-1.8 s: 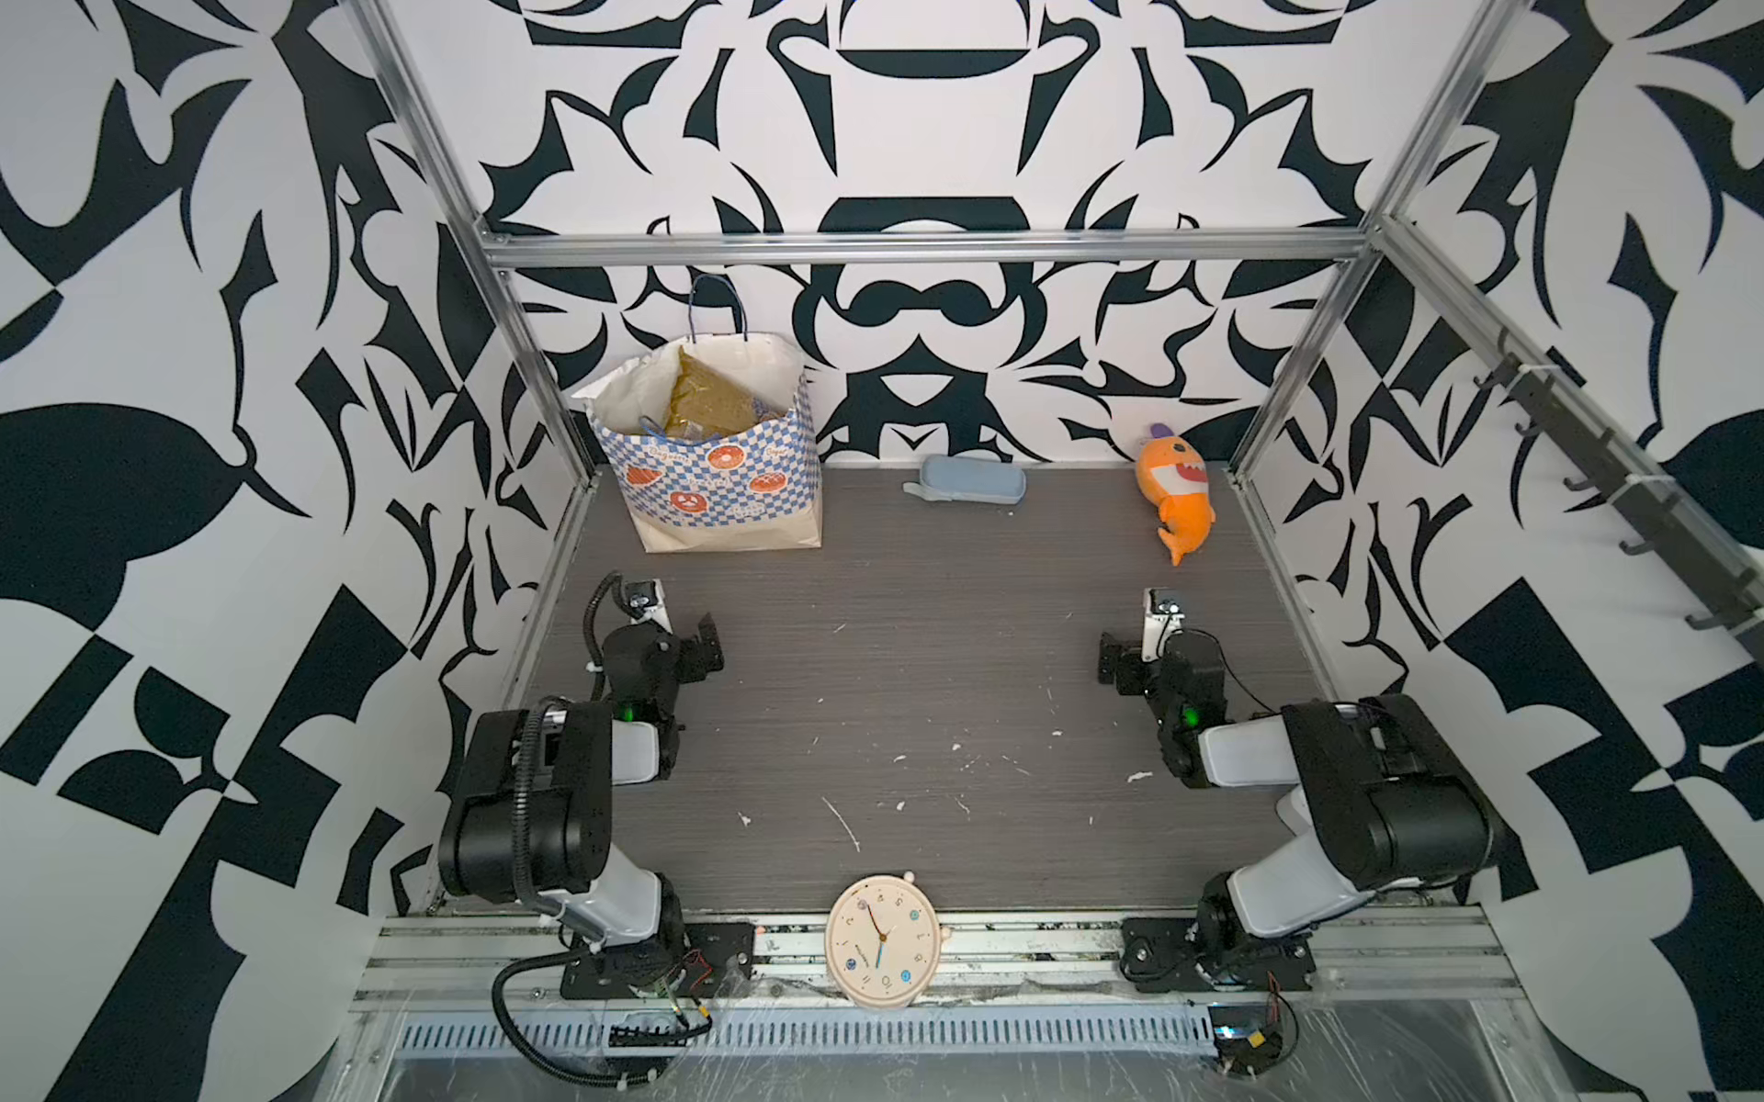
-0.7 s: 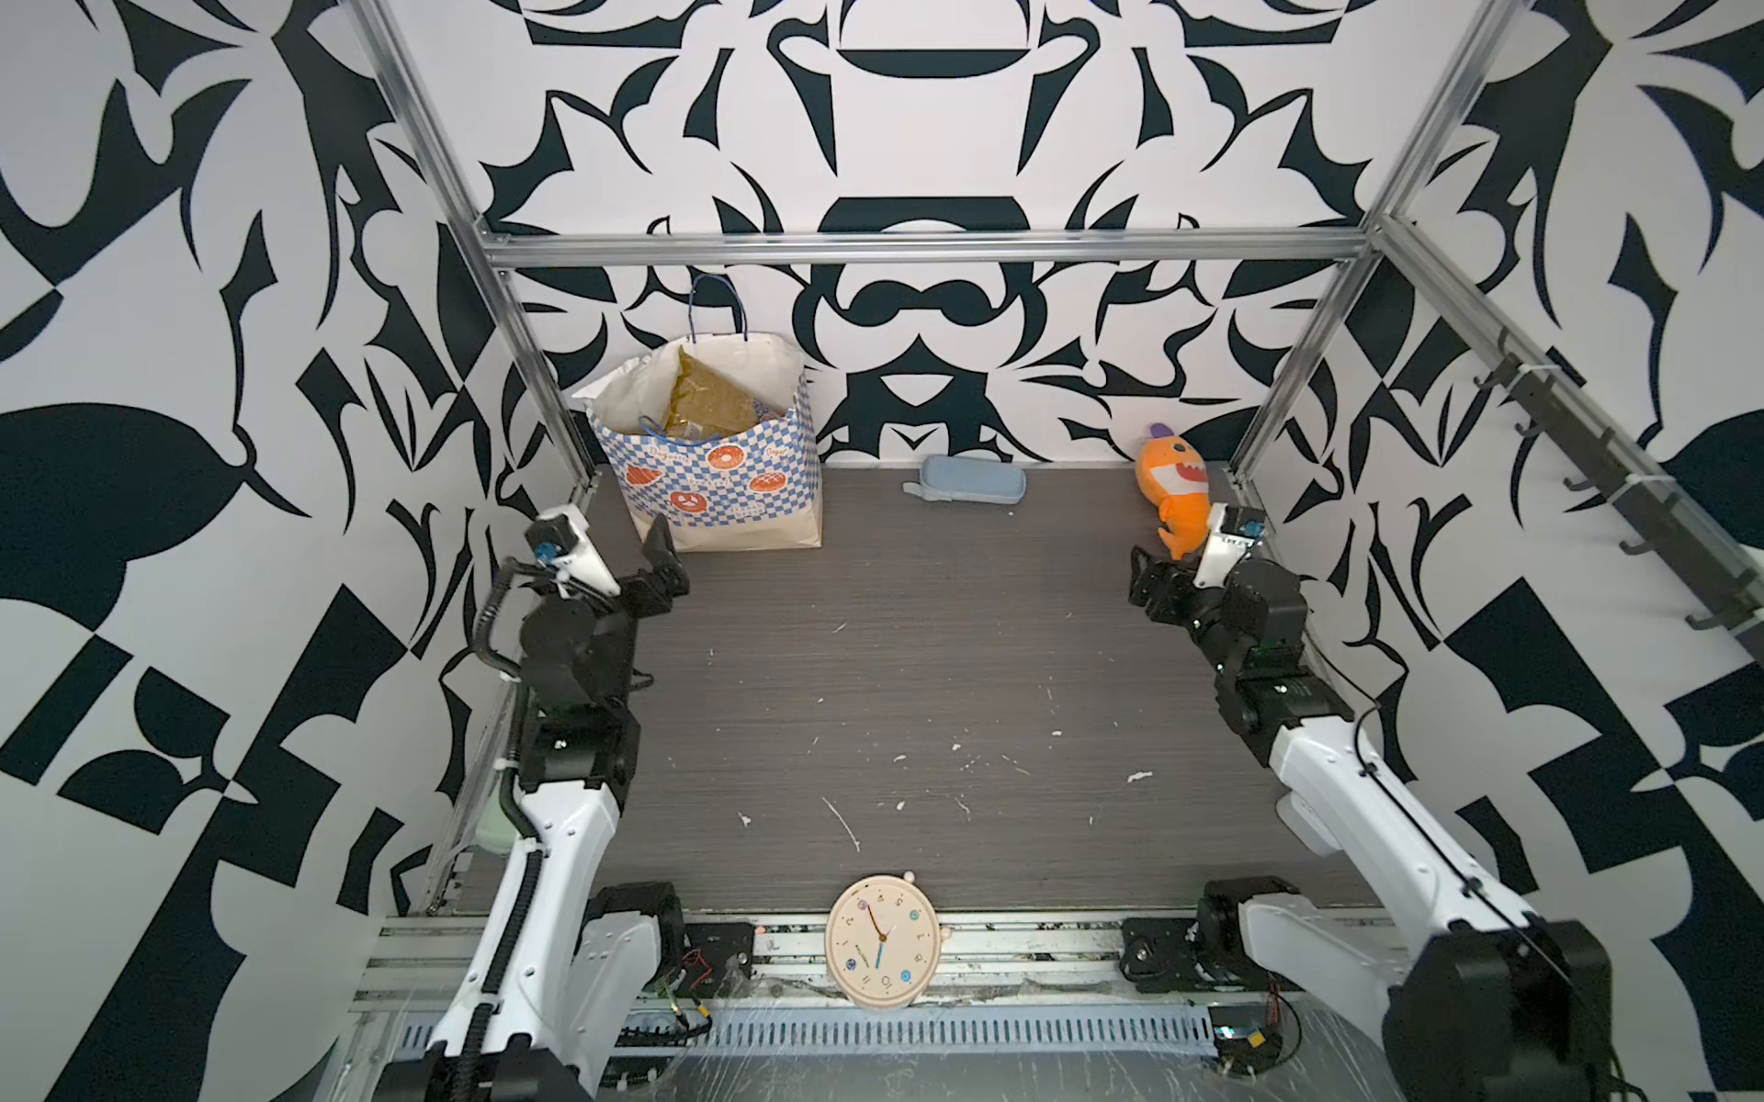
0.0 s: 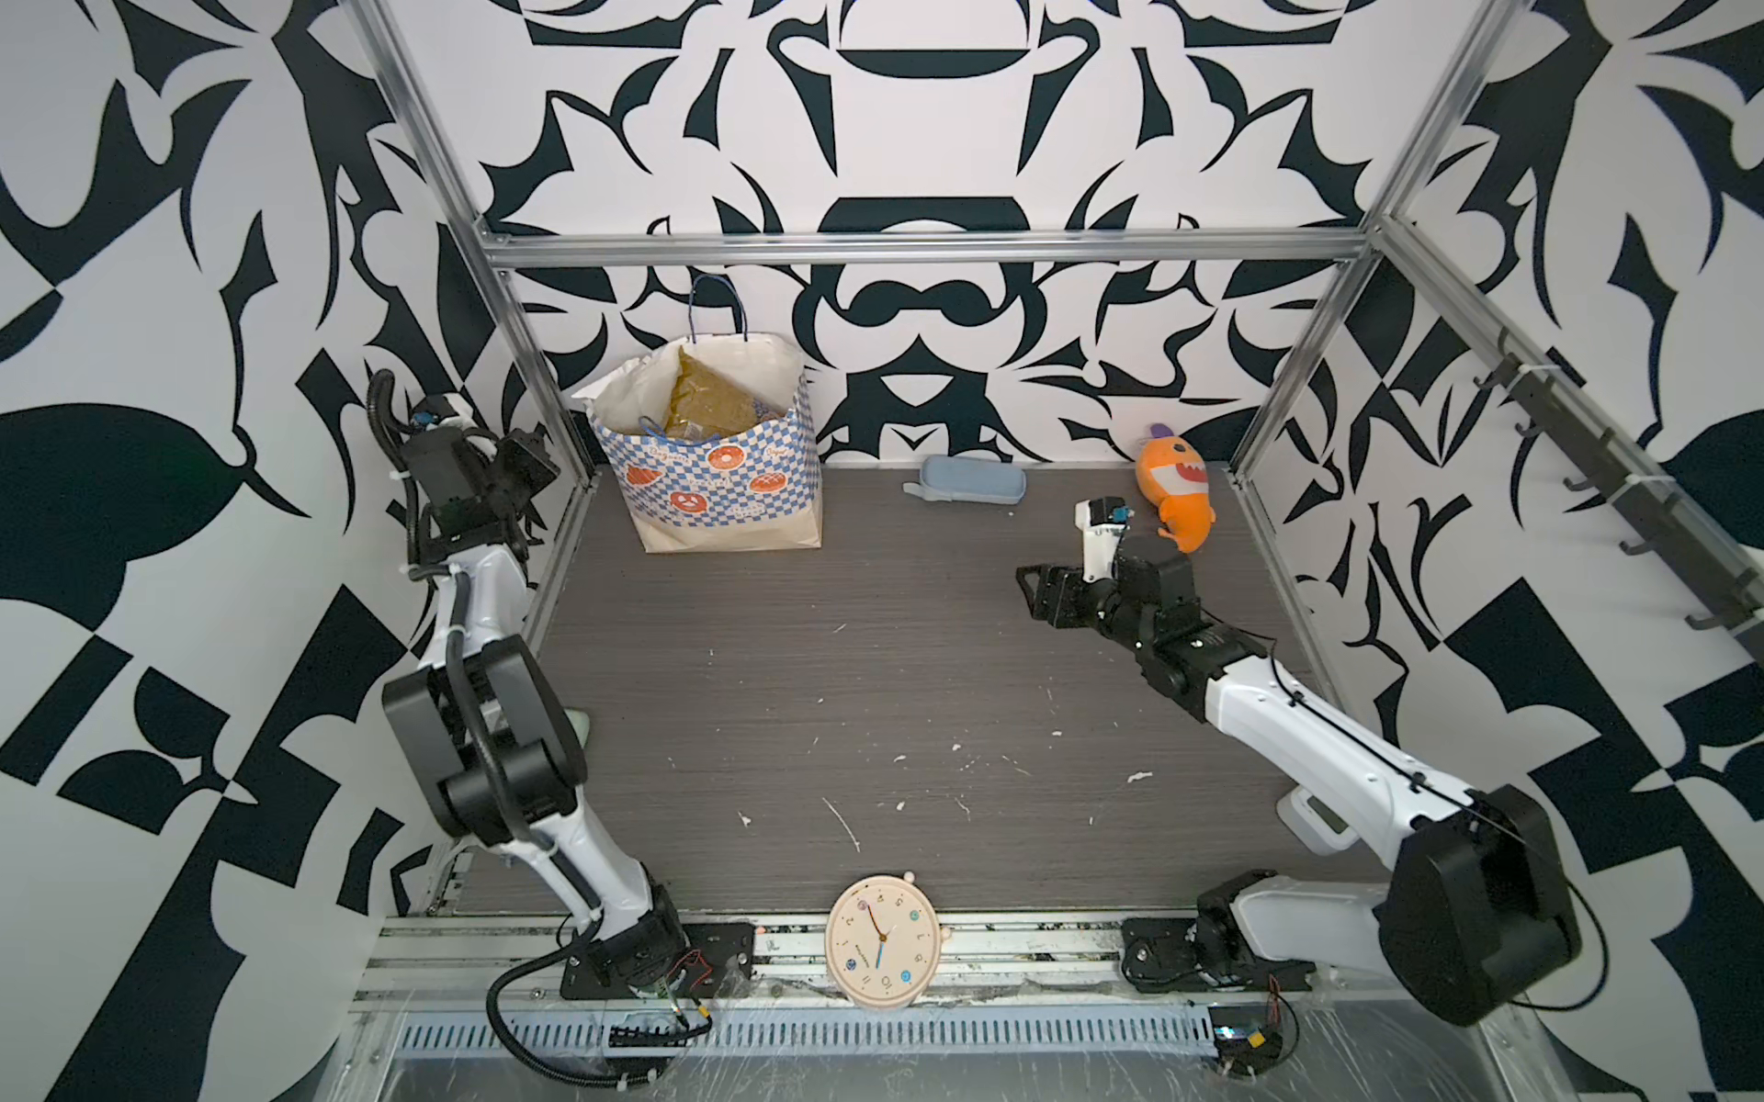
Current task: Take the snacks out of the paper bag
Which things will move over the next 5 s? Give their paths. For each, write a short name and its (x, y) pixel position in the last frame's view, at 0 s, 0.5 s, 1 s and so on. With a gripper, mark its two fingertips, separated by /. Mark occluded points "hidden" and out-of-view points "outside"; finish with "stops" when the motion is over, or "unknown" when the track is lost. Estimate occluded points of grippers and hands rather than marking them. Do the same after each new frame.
checkered paper bag: (708, 449) (708, 449) (711, 449) (718, 447) (728, 449) (773, 461) (818, 475) (855, 487) (900, 502) stops
gold snack bag: (708, 422) (708, 422) (708, 422) (711, 422) (720, 424) (767, 438) (816, 452) (855, 463) (899, 481) stops
left gripper: (532, 435)/(557, 471) (540, 416)/(565, 452) (579, 423)/(602, 475) (605, 437)/(625, 495) (620, 439)/(635, 496) (673, 444)/(680, 493) (725, 451)/(727, 490) (763, 460)/(765, 490) (814, 480)/(811, 510) (800, 495)/(802, 522) (793, 503)/(797, 529)
right gripper: (1017, 570)/(1034, 617) (1006, 568)/(1028, 620) (1006, 577)/(1033, 634) (1022, 565)/(1036, 619) (988, 527)/(999, 570) (983, 521)/(994, 564) (994, 523)/(1003, 566) (1019, 520)/(1021, 561) (1057, 509)/(1054, 543) (1042, 506)/(1040, 538) (1006, 508)/(1006, 541)

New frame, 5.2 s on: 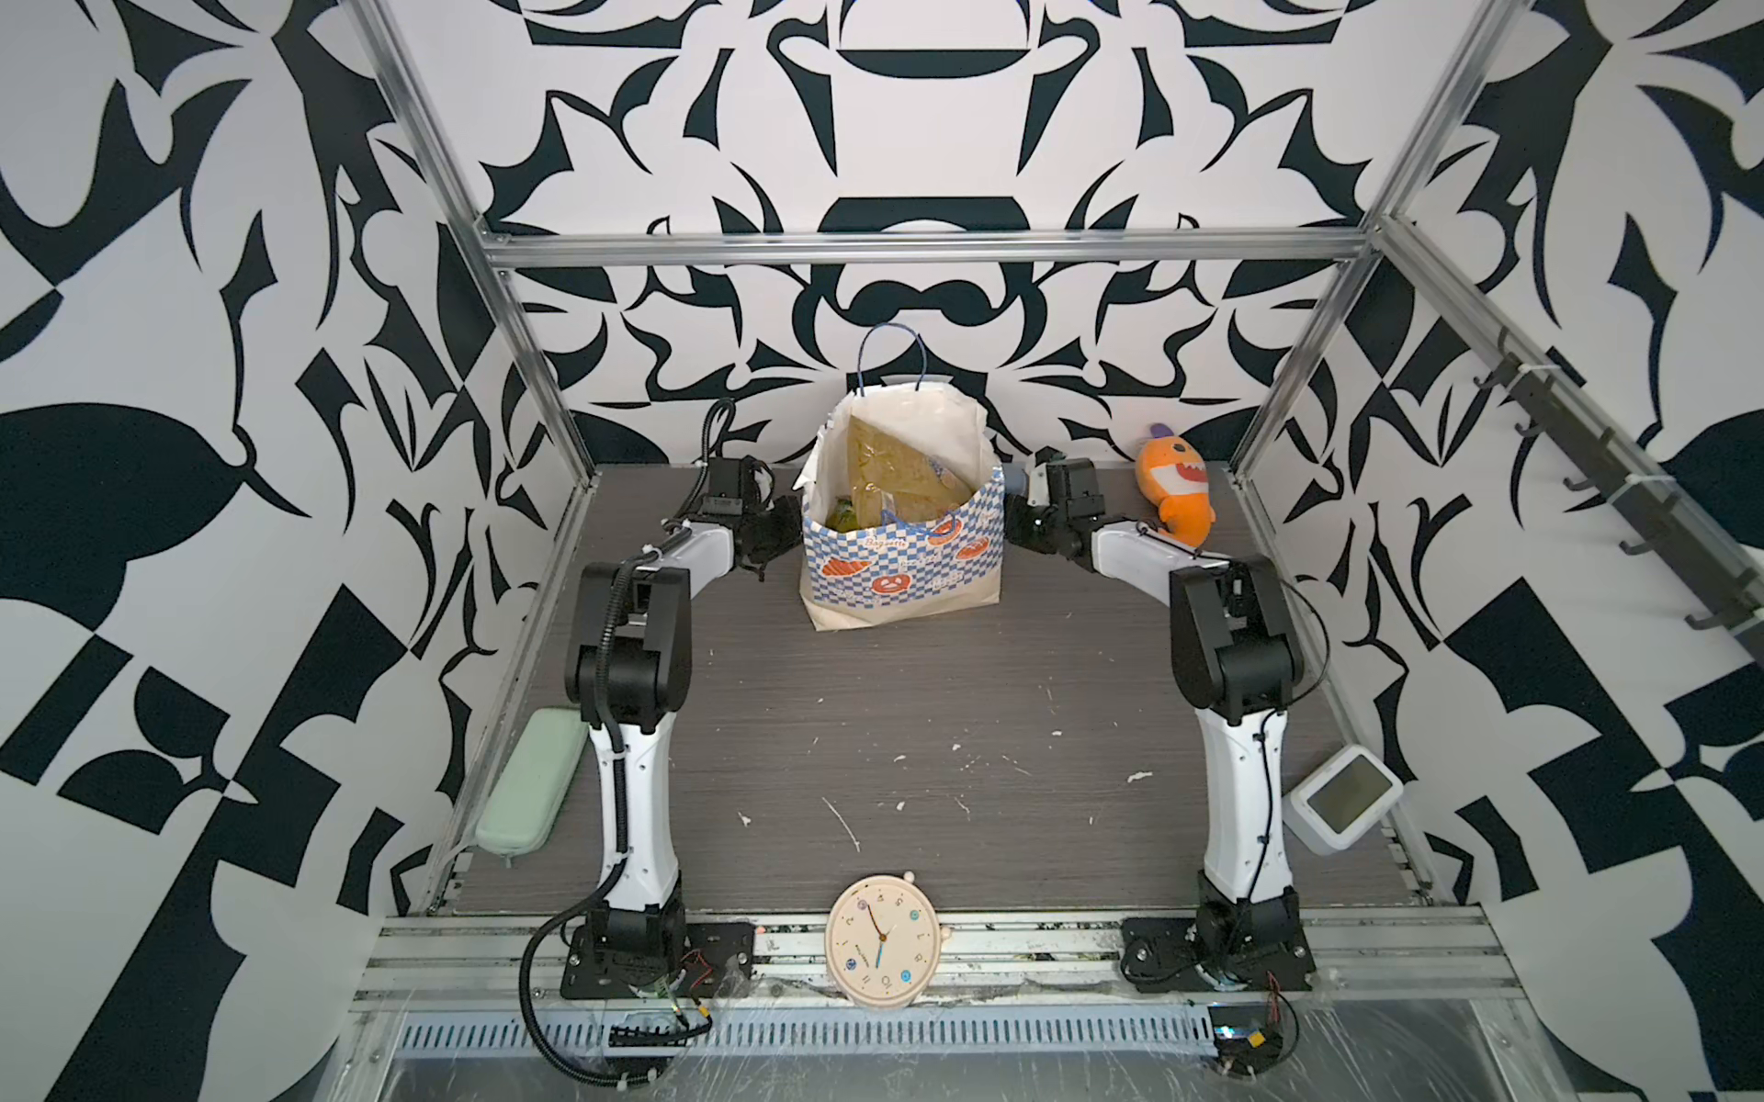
checkered paper bag: (901, 510) (894, 518) (879, 549) (890, 563) (910, 567) (955, 577) stops
gold snack bag: (901, 490) (893, 501) (881, 530) (891, 542) (910, 545) (955, 557) stops
green Fox's candy packet: (849, 523) (843, 526) hidden hidden hidden hidden (901, 598) stops
left gripper: (808, 507)/(808, 534) (804, 515)/(803, 543) (800, 523)/(796, 553) (821, 521)/(814, 555) (848, 523)/(840, 558) (892, 535)/(884, 571) (832, 447)/(835, 492) (871, 455)/(874, 499) (928, 482)/(928, 521) (973, 507)/(970, 543) (967, 515)/(965, 548)
right gripper: (1001, 507)/(1001, 540) (995, 514)/(996, 547) (993, 529)/(999, 562) (1042, 555)/(1043, 590) (1083, 556)/(1078, 594) (1093, 554)/(1090, 595) (1101, 556)/(1111, 614) (1093, 559)/(1104, 620) (1083, 562)/(1094, 623) stops

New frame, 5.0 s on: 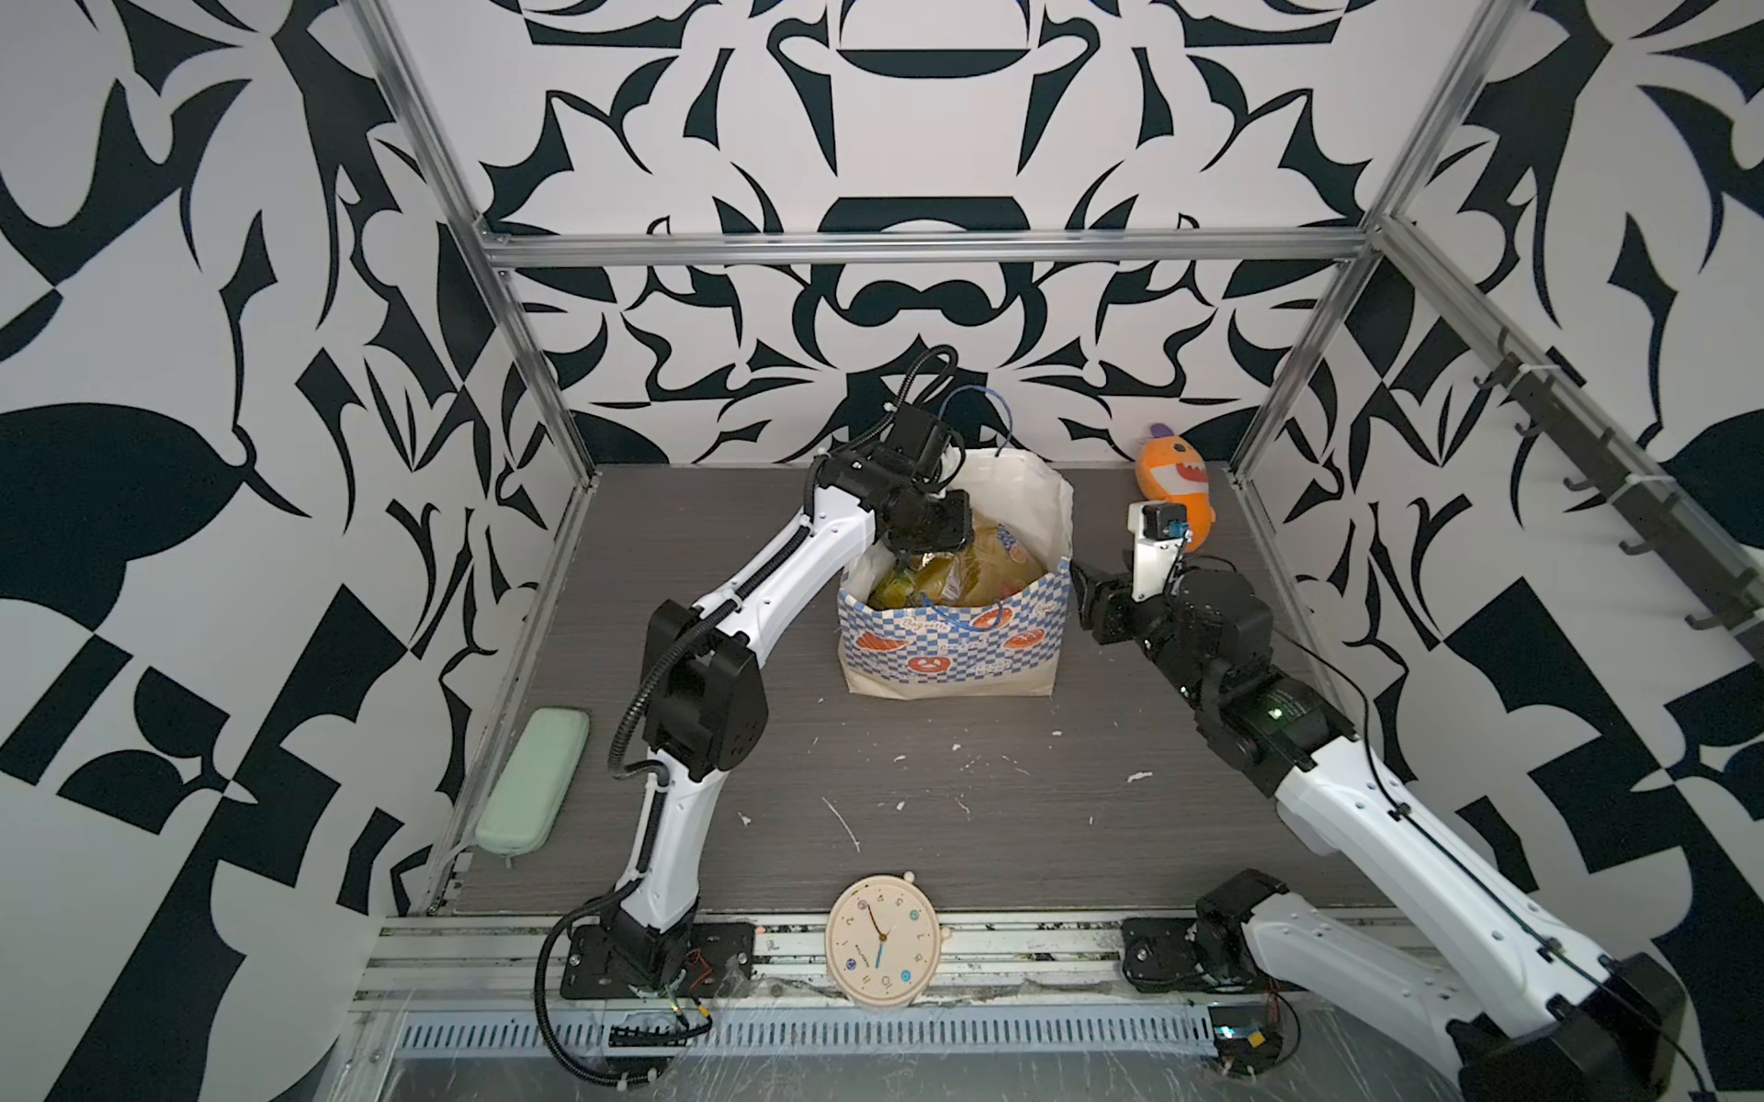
gold snack bag: (962, 565) (965, 562) (952, 541) (943, 502) (899, 459) (830, 427) (744, 355) (708, 438) (739, 507) (757, 503) (766, 504)
left gripper: (967, 515)/(965, 548) (967, 512)/(965, 548) (953, 488)/(954, 518) (937, 448)/(941, 474) (892, 407)/(889, 424) (821, 369)/(819, 383) (736, 309)/(730, 322) (706, 394)/(703, 408) (733, 458)/(730, 472) (739, 447)/(737, 462) (739, 430)/(722, 466)

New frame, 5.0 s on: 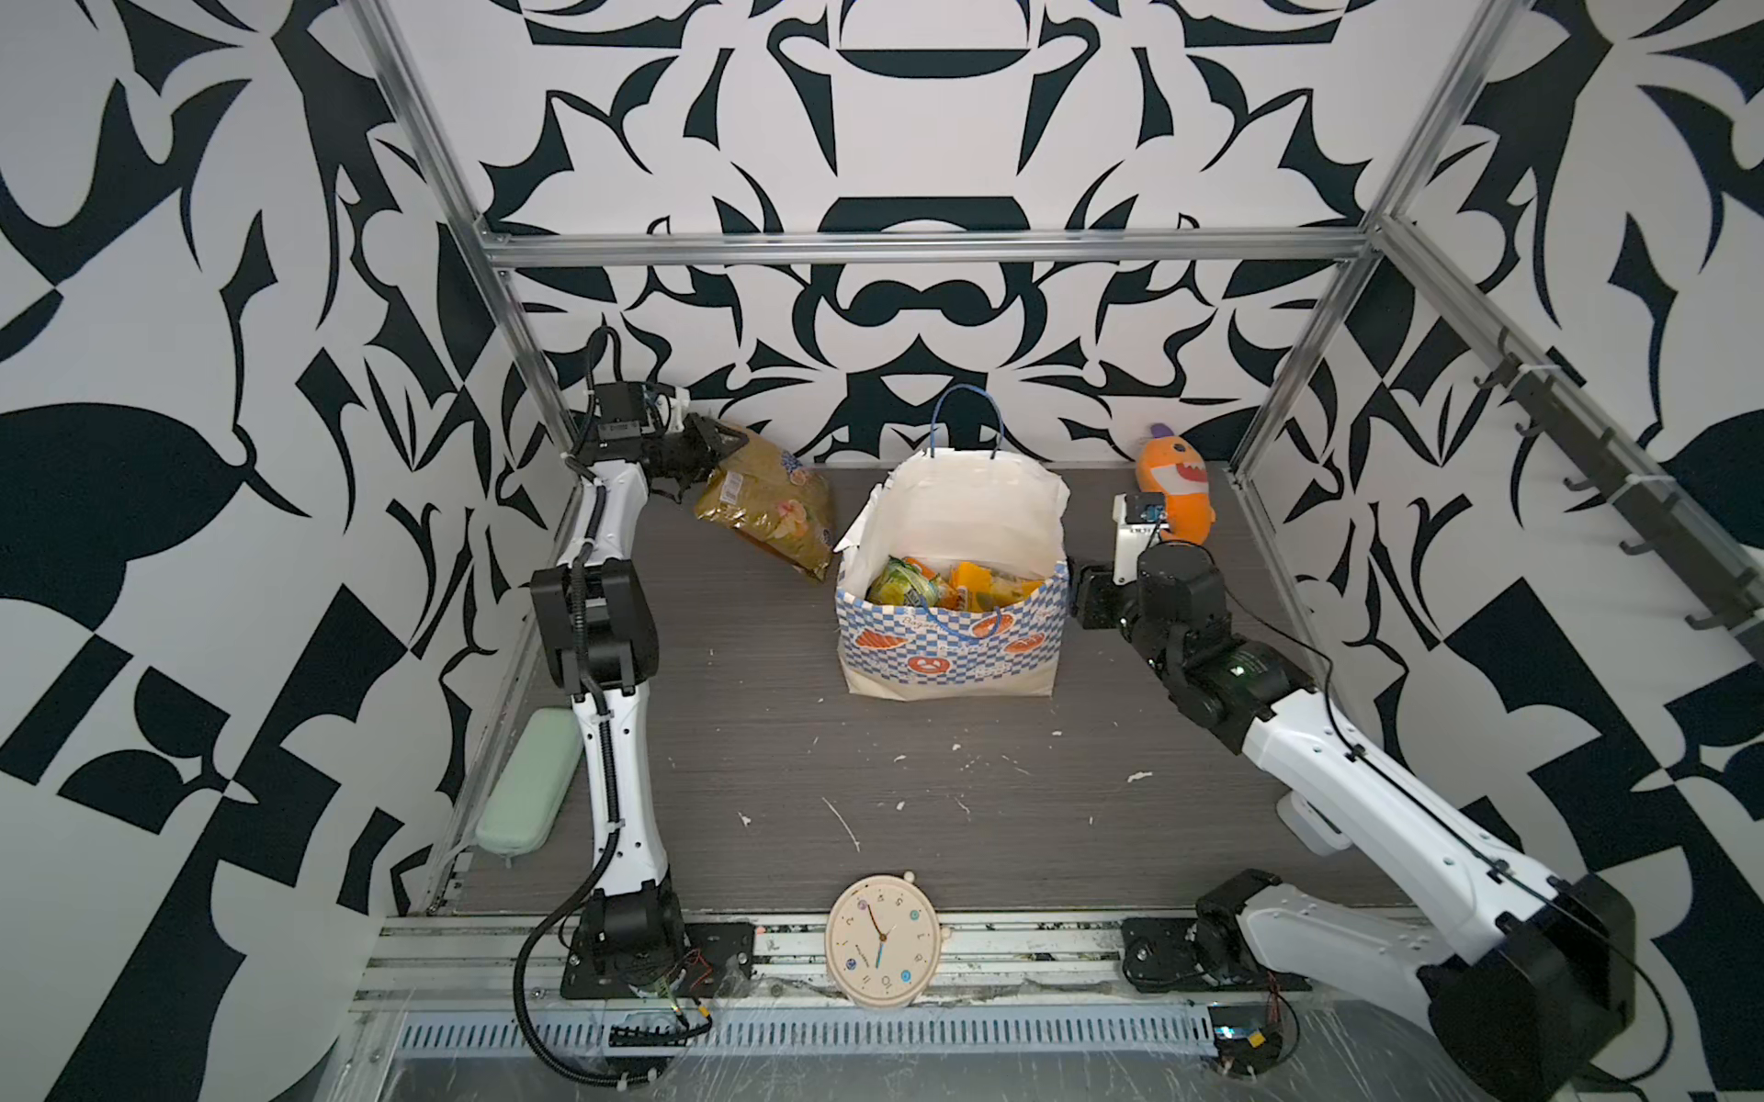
checkered paper bag: (954, 579) (954, 579) (954, 579) (956, 579) (956, 579) (956, 579) (956, 579) (956, 581) (959, 597) (962, 631) (963, 653)
green Fox's candy packet: (901, 592) (901, 592) (901, 592) (901, 592) (901, 592) (901, 592) (901, 592) (901, 592) (901, 613) (901, 647) (905, 667)
left gripper: (739, 430)/(722, 466) (713, 436)/(712, 470) (696, 435)/(703, 469) (692, 424)/(706, 460) (722, 317)/(725, 380) (813, 455)/(805, 510) (822, 466)/(816, 521) (813, 479)/(810, 537) (833, 505)/(831, 563) (912, 557)/(887, 612) (926, 619)/(895, 671)
right gripper: (1069, 565)/(1078, 620) (1069, 563)/(1078, 620) (1073, 550)/(1080, 607) (1078, 507)/(1078, 559) (1039, 410)/(1042, 460) (1006, 455)/(1025, 499) (1015, 457)/(1032, 496) (1026, 475)/(1042, 509) (1031, 512)/(1042, 528) (1017, 570)/(1028, 584) (1027, 576)/(1039, 590)

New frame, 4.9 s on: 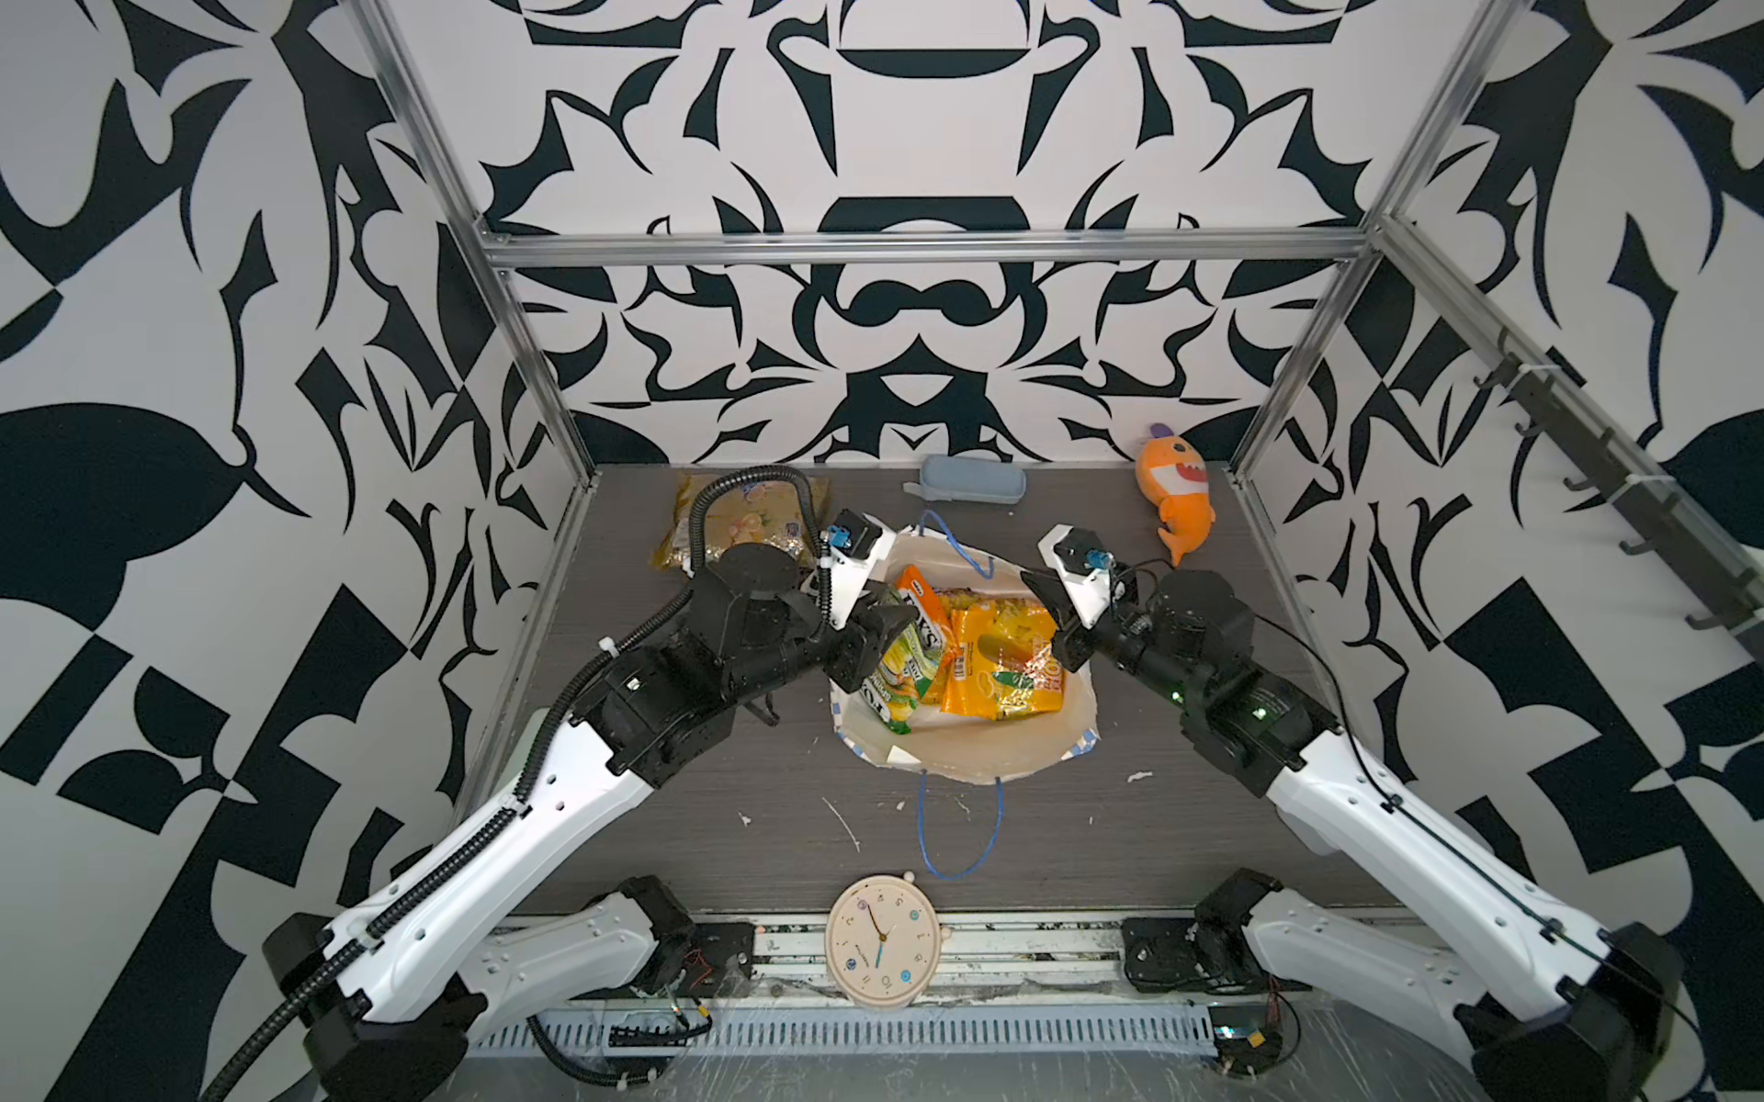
green Fox's candy packet: (904, 667) (906, 669) (907, 669) (907, 669) (906, 668) (904, 665) (900, 660) (903, 646) (882, 589) (769, 542) (711, 560)
left gripper: (915, 609)/(885, 664) (956, 648)/(922, 692) (970, 658)/(934, 697) (960, 657)/(926, 690) (950, 656)/(922, 684) (940, 656)/(923, 675) (926, 646)/(917, 659) (913, 634)/(905, 649) (871, 591)/(865, 607) (766, 558)/(761, 574) (718, 559)/(712, 574)

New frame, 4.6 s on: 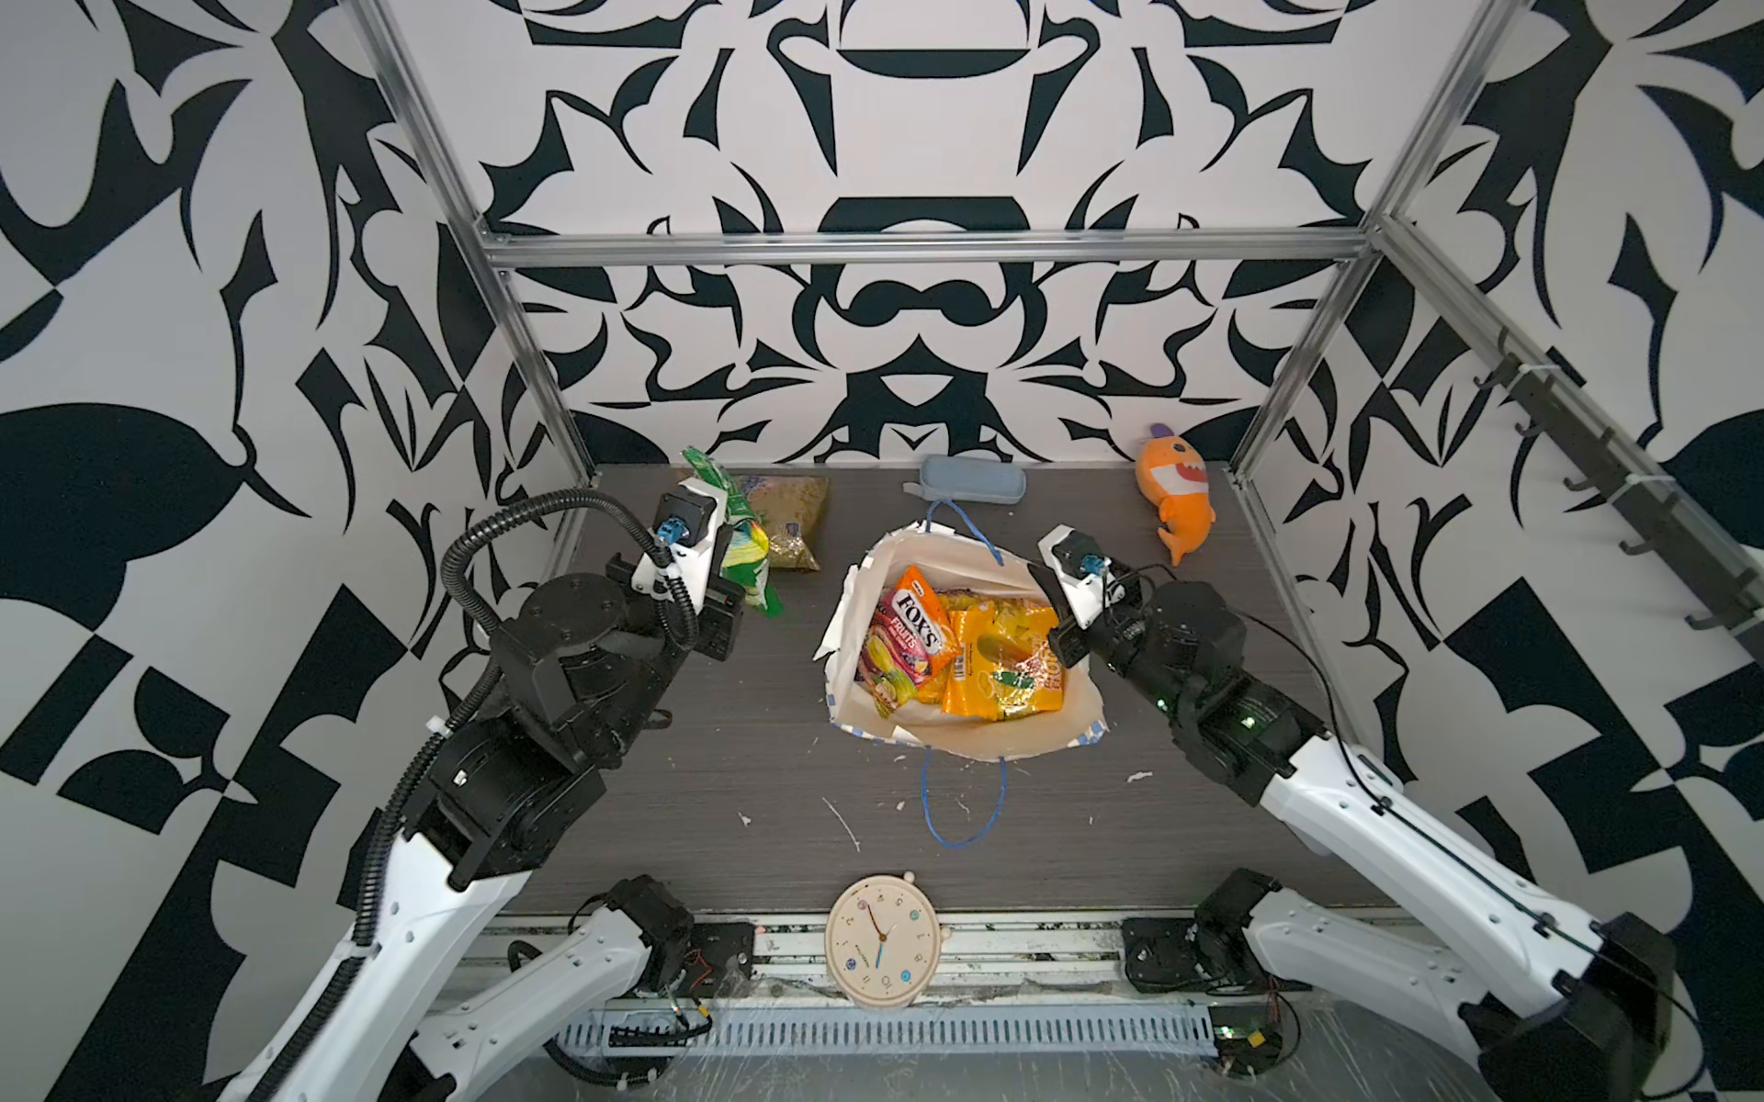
green Fox's candy packet: (730, 532) (704, 570) (678, 609) (656, 636) (648, 647) (648, 647) (649, 649) (651, 649) (656, 638) (675, 623) (675, 623)
left gripper: (733, 551)/(728, 568) (712, 562)/(706, 576) (692, 573)/(684, 584) (714, 583)/(686, 594) (724, 580)/(689, 591) (715, 562)/(691, 590) (705, 579)/(686, 617) (698, 613)/(679, 652) (706, 614)/(687, 644) (728, 600)/(711, 630) (753, 576)/(738, 613)

